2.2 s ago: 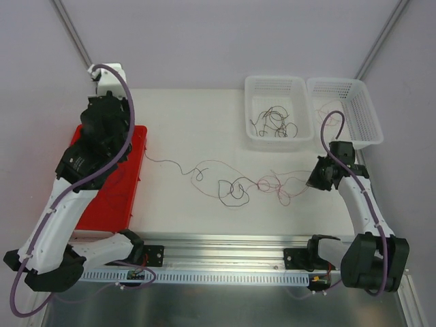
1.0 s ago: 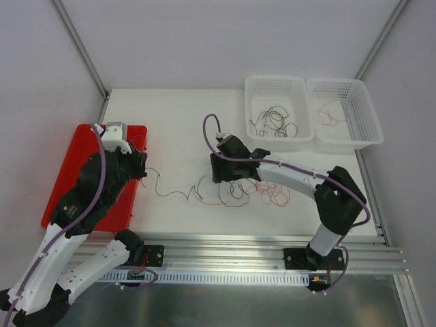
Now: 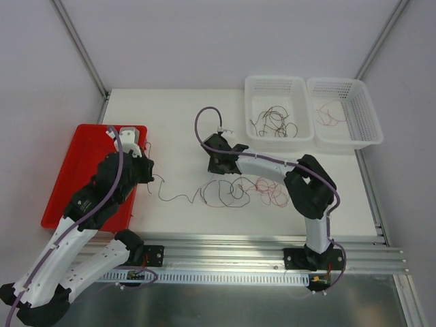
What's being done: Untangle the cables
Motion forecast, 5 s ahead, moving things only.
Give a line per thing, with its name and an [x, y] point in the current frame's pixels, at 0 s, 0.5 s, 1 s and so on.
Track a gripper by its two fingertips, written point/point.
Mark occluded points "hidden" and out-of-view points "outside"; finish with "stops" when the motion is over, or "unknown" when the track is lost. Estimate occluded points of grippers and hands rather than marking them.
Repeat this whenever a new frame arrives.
dark purple cable: [172, 184] [176, 186] [176, 189] [178, 194] [178, 195] [178, 195] [184, 185] [153, 150] [126, 152] [106, 170] [106, 170]
thin pink cable: [248, 189] [260, 188] [271, 195] stops
robot's left gripper: [152, 161]/[152, 161] [153, 167]/[154, 167] [159, 172]/[163, 172] [169, 178]/[192, 179] [168, 191]/[191, 183] [176, 196]/[186, 192] [185, 184]/[186, 184] [161, 126]/[162, 126] [95, 143]/[100, 139] [107, 158]/[130, 145] [182, 175]/[205, 175]
robot's right gripper: [214, 169]/[214, 169] [232, 153]/[232, 153] [275, 189]/[279, 190] [263, 187]/[285, 188] [262, 187]/[285, 187] [261, 191]/[284, 191] [262, 191]/[285, 191] [268, 195]/[291, 194] [270, 197]/[293, 197] [265, 201]/[287, 199] [260, 198]/[282, 196]

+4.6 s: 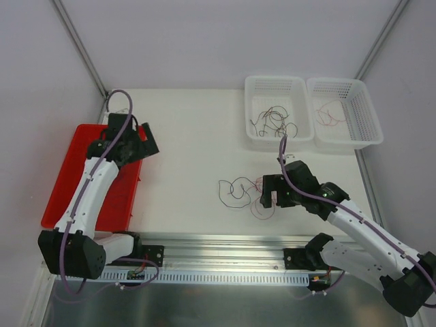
dark purple cable: [235, 191] [235, 191] [235, 191] [232, 186] [202, 163] [164, 153] [137, 158] [145, 175] [152, 183] [170, 186] [148, 186]
thin pink cable: [268, 197] [268, 197] [268, 197] [268, 197] [264, 196] [208, 194] [163, 192] [164, 192] [172, 191] [223, 179] [294, 180]
thin pink cable: [270, 191] [270, 191] [270, 191] [270, 191] [261, 188] [203, 188] [156, 188] [156, 189] [160, 189] [213, 179] [296, 175]
robot's left gripper: [131, 159]/[155, 150] [195, 179]/[218, 179] [214, 188]/[228, 189] [216, 182]/[217, 183] [171, 134]/[172, 134] [108, 101]/[109, 101] [129, 132]/[130, 132] [136, 163]/[136, 163] [147, 173]/[148, 173] [143, 168]/[143, 168] [124, 161]/[125, 160]
robot's right gripper: [262, 200]/[284, 198] [261, 197]/[283, 196] [262, 199]/[285, 198] [262, 199]/[284, 198] [263, 199]/[285, 198] [260, 199]/[282, 198] [202, 188]/[222, 181] [159, 202]/[175, 193] [164, 200]/[165, 199] [222, 175]/[222, 175] [296, 159]/[296, 159]

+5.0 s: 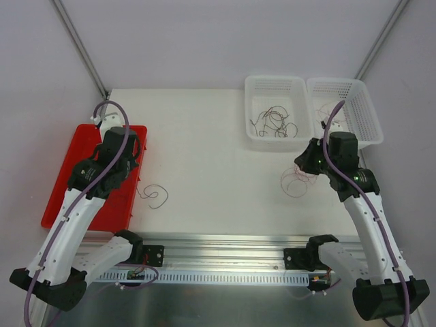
dark purple cable: [146, 186] [148, 152] [125, 150] [104, 165] [102, 170] stops
thin pink cable: [298, 181] [287, 187] [283, 188] [283, 187] [283, 187] [283, 187] [273, 188] [246, 183] [224, 182] [232, 195] [236, 194]
thin pink cable: [302, 174] [296, 184] [293, 187] [293, 187] [293, 187] [293, 187] [288, 188] [250, 187] [204, 187] [220, 190] [221, 193]
robot's left gripper: [124, 158]/[124, 158] [132, 122]/[133, 122] [84, 76]/[85, 76] [69, 123]/[85, 118] [108, 150]/[134, 140] [150, 180]/[173, 177] [150, 177]/[173, 174] [150, 177]/[173, 174] [153, 177]/[175, 175] [178, 190]/[200, 188] [202, 188]/[220, 188]
robot's right gripper: [296, 160]/[296, 160] [272, 187]/[277, 187] [263, 193]/[282, 194] [268, 198]/[289, 198] [287, 189]/[310, 193] [291, 186]/[308, 194] [274, 194]/[275, 194] [227, 161]/[227, 161] [241, 166]/[241, 166] [243, 185]/[243, 185] [245, 187]/[245, 187]

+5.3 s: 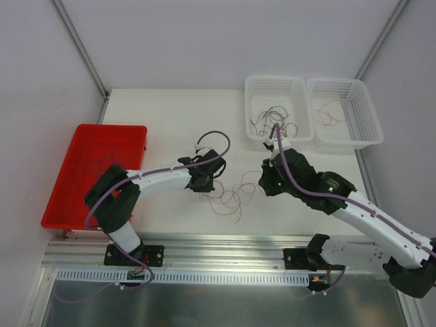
thin pink cable: [240, 193] [279, 166] [274, 179] [268, 193] [264, 195] [261, 195] [259, 196] [259, 194] [260, 191] [270, 177] [285, 182]
thin pink cable: [220, 198] [200, 189] [197, 191] [194, 192] stops
robot's left gripper: [205, 189]/[206, 189] [178, 182]/[179, 182] [168, 186]/[170, 185] [166, 188]/[174, 186] [162, 196]/[182, 190] [166, 202]/[181, 197] [168, 202]/[181, 199] [172, 200]/[178, 198] [175, 198]/[176, 198] stops
robot's right gripper: [260, 181]/[260, 181] [326, 156]/[326, 156] [336, 156]/[336, 156] [313, 182]/[325, 184] [260, 185]/[279, 177] [208, 197]/[214, 192] [197, 200]/[201, 197] [198, 197]/[198, 197] [211, 173]/[211, 173] [265, 154]/[265, 154] [336, 148]/[336, 148]

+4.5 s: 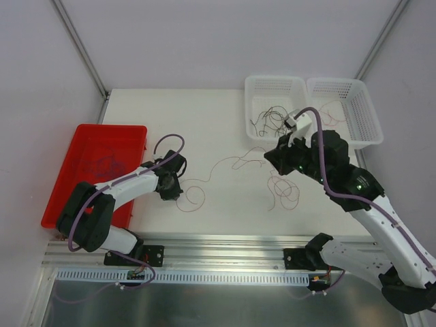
thin pink cable: [271, 176] [286, 182] [302, 189] [298, 194] [298, 194] [299, 194] [299, 197] [293, 191] [292, 167] [301, 159] [303, 157]
robot's left gripper: [175, 198]/[176, 198] [173, 197]/[174, 197] [169, 195]/[170, 195] [162, 187]/[171, 184] [149, 165]/[172, 160] [139, 169]/[164, 167] [137, 167]/[161, 166] [137, 168]/[162, 166] [137, 168]/[162, 167] [138, 169]/[162, 167] [140, 170]/[165, 169]
robot's right gripper: [266, 154]/[266, 154] [336, 148]/[336, 148] [343, 148]/[343, 148] [297, 183]/[300, 183] [273, 190]/[295, 193] [264, 186]/[285, 189] [277, 189]/[278, 189] [279, 175]/[279, 175] [327, 101]/[327, 101] [354, 71]/[354, 71] [331, 103]/[351, 110]

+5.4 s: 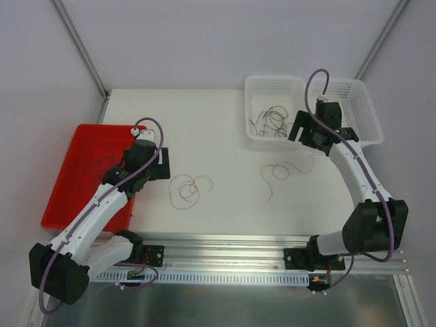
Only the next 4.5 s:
thin pink cable: [303, 158] [303, 158] [304, 158] [306, 158] [321, 143] [335, 124] [332, 120] stops
robot's left gripper: [141, 170]/[165, 169] [141, 169]/[165, 168] [141, 169]/[165, 168] [140, 169]/[165, 168] [141, 169]/[165, 168] [142, 171]/[166, 170] [142, 172]/[166, 171] [147, 173]/[171, 173] [157, 183]/[179, 182] [165, 190]/[185, 187]
robot's right gripper: [291, 136]/[312, 143] [259, 166]/[276, 168] [260, 168]/[266, 169] [269, 169]/[269, 169] [325, 113]/[325, 113] [364, 68]/[364, 68] [335, 92]/[356, 100] [302, 121]/[326, 128] [299, 160]/[323, 165] [290, 179]/[312, 182]

